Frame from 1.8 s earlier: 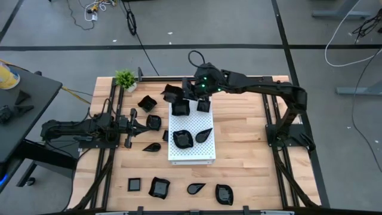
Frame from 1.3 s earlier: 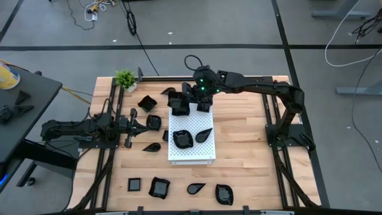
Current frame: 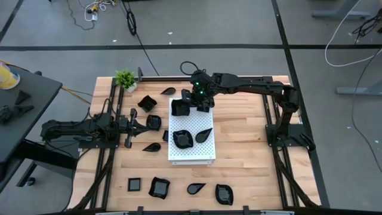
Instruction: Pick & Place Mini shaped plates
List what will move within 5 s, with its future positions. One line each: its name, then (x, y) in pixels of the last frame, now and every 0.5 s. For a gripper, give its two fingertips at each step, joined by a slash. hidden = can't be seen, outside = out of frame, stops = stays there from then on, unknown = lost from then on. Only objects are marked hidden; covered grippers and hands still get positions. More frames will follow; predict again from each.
robot's right gripper: (187, 106)/(188, 106) (186, 105)/(189, 106) (186, 108)/(189, 108) (192, 130)/(193, 127) (200, 158)/(201, 154) (219, 182)/(219, 178) (236, 182)/(235, 177) (236, 186)/(236, 179) (233, 186)/(235, 180) (229, 190)/(231, 184) (228, 193)/(229, 187)

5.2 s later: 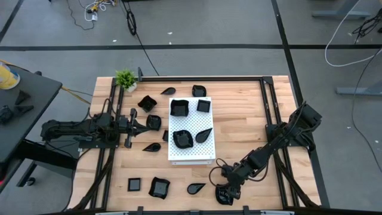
black rounded square plate: (224, 195) (224, 195) (225, 196) (223, 197) (210, 190) (190, 169) (185, 147) (184, 135) (181, 135) (183, 138) (184, 138)
robot's right gripper: (228, 192)/(229, 187) (228, 193)/(229, 190) (227, 192)/(228, 190) (225, 192)/(225, 192) (216, 185)/(216, 185) (193, 166)/(193, 166) (186, 136)/(186, 136) (192, 132)/(192, 132) (188, 131)/(188, 131) (188, 135)/(188, 135) (190, 132)/(190, 132)

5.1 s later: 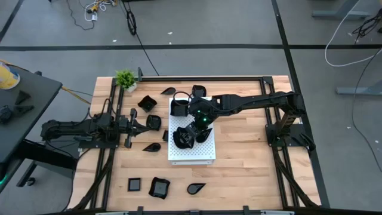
robot's right gripper: (190, 133)/(190, 133) (189, 133)/(190, 132) (188, 133)/(190, 131) (188, 137)/(190, 135) (194, 156)/(195, 153) (201, 171)/(201, 165) (211, 182)/(211, 176) (216, 191)/(217, 187) (207, 189)/(209, 187) (204, 190)/(206, 188) (203, 186)/(206, 184)

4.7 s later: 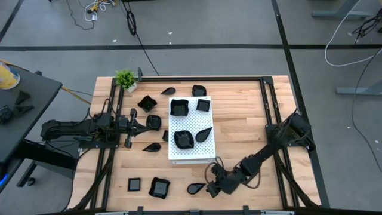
black teardrop plate: (195, 188) (195, 188) (195, 188) (195, 188) (195, 188) (194, 189) (193, 190) (191, 188) (190, 187) (187, 175) (192, 155)
robot's right gripper: (205, 191)/(208, 189) (201, 181)/(204, 180) (202, 184)/(205, 182) (203, 186)/(205, 184) (203, 185)/(204, 185) (203, 186)/(203, 186) (202, 187)/(202, 187) (201, 187)/(201, 187) (199, 185)/(200, 185) (198, 172)/(198, 172) (204, 152)/(204, 152)

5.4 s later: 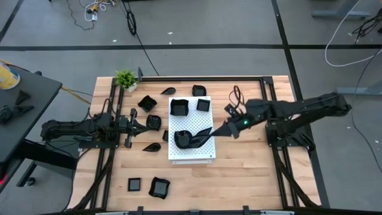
black teardrop plate: (199, 141) (200, 138) (202, 135) (204, 131) (204, 133) stops
robot's right gripper: (212, 135)/(212, 135) (220, 126)/(220, 126) (219, 122)/(219, 122) (213, 123)/(213, 123) (213, 124)/(213, 124) (214, 125)/(214, 125) (212, 127)/(212, 127) (212, 127)/(212, 127) (212, 126)/(213, 126) (215, 123)/(216, 123) (222, 113)/(222, 110)

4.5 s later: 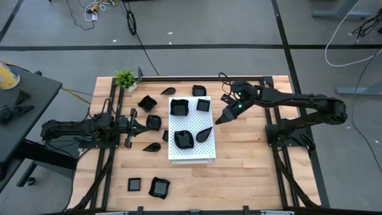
robot's right gripper: (215, 123)/(216, 123) (222, 113)/(222, 110) (237, 114)/(237, 114) (249, 107)/(249, 107) (266, 98)/(266, 98) (277, 102)/(277, 102) (277, 108)/(277, 108) (276, 112)/(276, 112) (275, 110)/(275, 109) stops

